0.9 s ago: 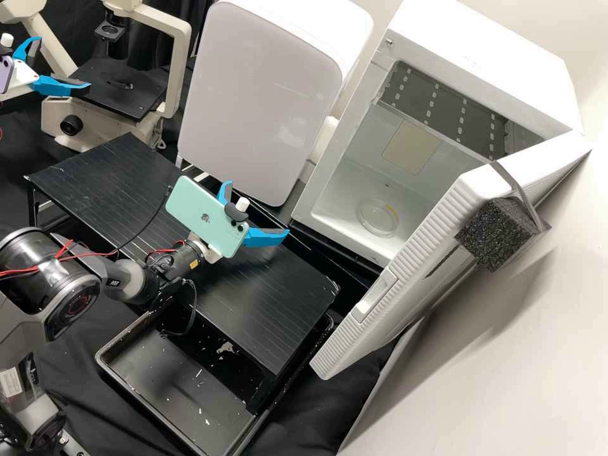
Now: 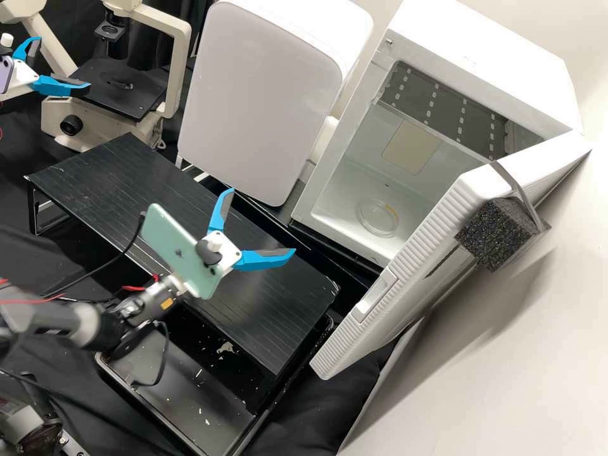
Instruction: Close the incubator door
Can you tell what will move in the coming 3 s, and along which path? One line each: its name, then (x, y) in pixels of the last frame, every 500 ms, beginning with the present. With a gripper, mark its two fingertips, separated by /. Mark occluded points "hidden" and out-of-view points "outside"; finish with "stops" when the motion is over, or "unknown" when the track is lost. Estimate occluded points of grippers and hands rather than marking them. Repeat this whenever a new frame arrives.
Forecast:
white incubator door: (448, 252) (448, 252) (448, 252) (448, 251) (448, 251) (439, 231) (424, 199)
robot's right gripper: (292, 256)/(226, 191) (296, 340)/(260, 245) (318, 384)/(300, 283) (341, 379)/(322, 283) (344, 382)/(329, 280) (329, 355)/(304, 254) (295, 259)/(229, 178)

